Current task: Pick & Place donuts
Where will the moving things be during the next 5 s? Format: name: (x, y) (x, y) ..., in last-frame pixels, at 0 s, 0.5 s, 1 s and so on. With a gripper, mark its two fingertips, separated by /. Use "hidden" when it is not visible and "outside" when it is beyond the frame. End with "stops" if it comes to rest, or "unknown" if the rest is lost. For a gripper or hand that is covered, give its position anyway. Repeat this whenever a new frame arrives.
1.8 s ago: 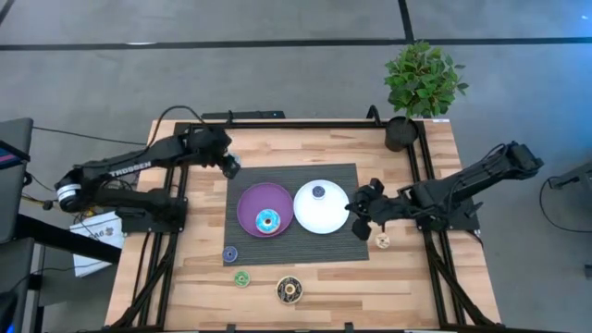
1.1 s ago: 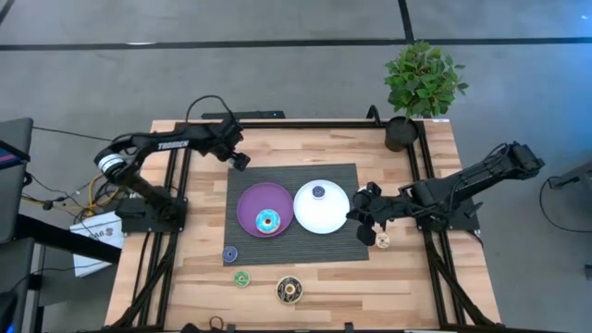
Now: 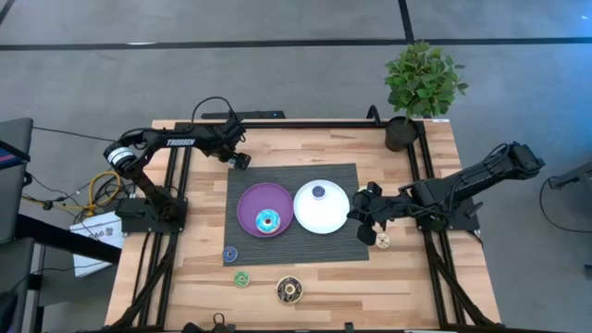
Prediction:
small blue donut: (232, 159) hidden hidden hidden (281, 165) (294, 181) hidden hidden hidden hidden hidden
robot's left gripper: (227, 156)/(242, 163) (230, 159)/(241, 163) (231, 159)/(240, 163) (252, 150)/(260, 155) (286, 160)/(291, 171) (306, 187)/(310, 198) (308, 196)/(312, 207) (308, 197)/(312, 207) (307, 199)/(312, 209) (305, 196)/(311, 210) (308, 190)/(311, 207)

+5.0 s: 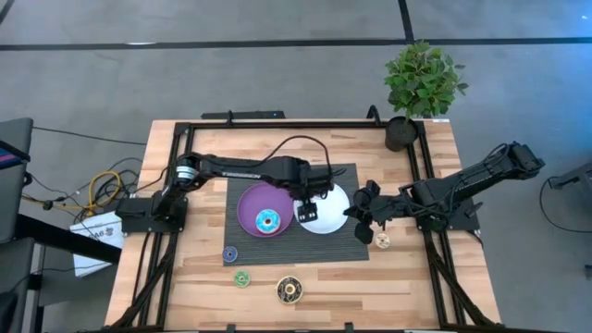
robot's left gripper: (308, 190)/(311, 207) (295, 191)/(297, 206) (251, 188)/(251, 203) (236, 184)/(236, 199) stops
robot's right gripper: (344, 213)/(344, 213) (339, 207)/(339, 207) (331, 179)/(331, 179) (361, 170)/(366, 169) (369, 185)/(385, 185) (371, 194)/(387, 193) (363, 199)/(379, 197) (364, 198)/(375, 197) (368, 199)/(373, 199) (366, 189)/(371, 188) (333, 171)/(337, 169)

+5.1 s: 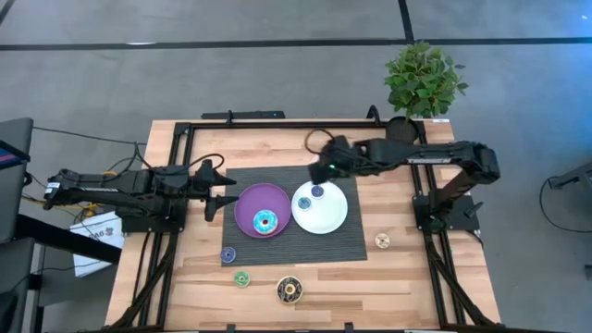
robot's right gripper: (323, 168)/(327, 167) (276, 169)/(279, 167) (272, 197)/(274, 195) (275, 199)/(278, 197) (279, 198)/(281, 196) (277, 198)/(283, 193) (275, 201)/(284, 194) (276, 199)/(283, 193) (276, 196)/(284, 189) (278, 191)/(285, 185) (290, 200)/(295, 193)

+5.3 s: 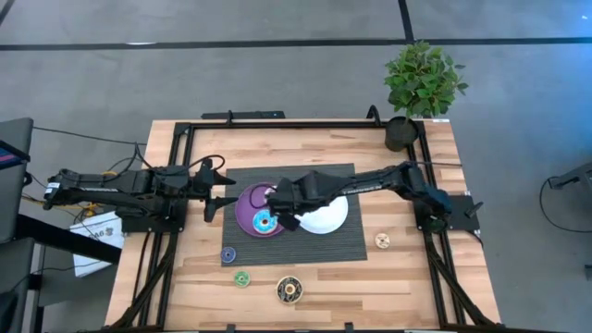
robot's left gripper: (237, 183)/(239, 198) (239, 182)/(241, 197) (249, 186)/(251, 203) (238, 206)/(245, 219) (221, 226)/(231, 237) (226, 243)/(230, 258) (226, 246)/(228, 262) stops
robot's right gripper: (297, 202)/(299, 199) (320, 217)/(320, 217) (355, 226)/(355, 225) (357, 226)/(357, 226) (366, 233)/(366, 233) stops

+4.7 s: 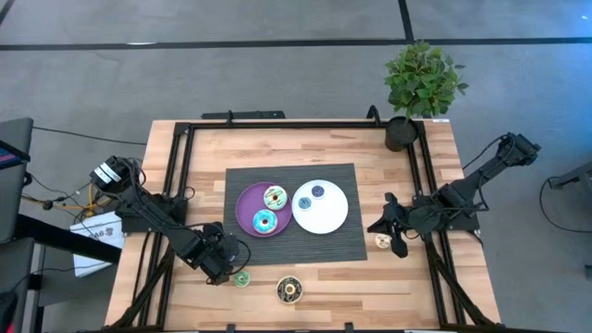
robot's left gripper: (227, 248)/(229, 261) (227, 249)/(229, 260) (227, 248)/(229, 259) (244, 237)/(246, 249) (286, 202)/(288, 214) (316, 209)/(316, 220) (312, 211)/(312, 221) (310, 211)/(310, 221) (309, 209)/(309, 223) (308, 206)/(309, 223) (313, 202)/(314, 219)

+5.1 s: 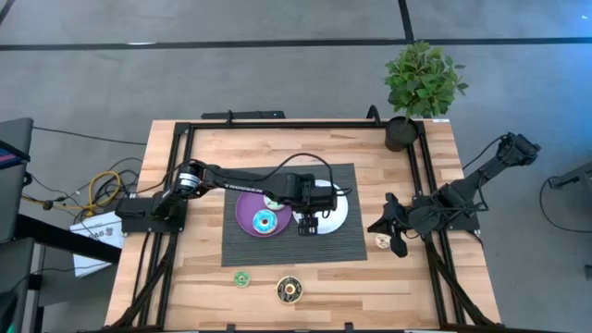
robot's left gripper: (313, 201)/(314, 219) (314, 207)/(313, 224) (310, 209)/(309, 224) (303, 216)/(301, 229) (280, 218)/(281, 229) (247, 211)/(248, 222) (242, 204)/(242, 215) stops
robot's right gripper: (368, 230)/(368, 230) (368, 230)/(368, 230) (368, 230)/(368, 230) (367, 230)/(367, 230) (365, 224)/(365, 224) (355, 215)/(355, 215) (356, 218)/(356, 218) (380, 226)/(383, 224) (381, 231)/(396, 224) (379, 234)/(396, 226) (373, 241)/(390, 235)

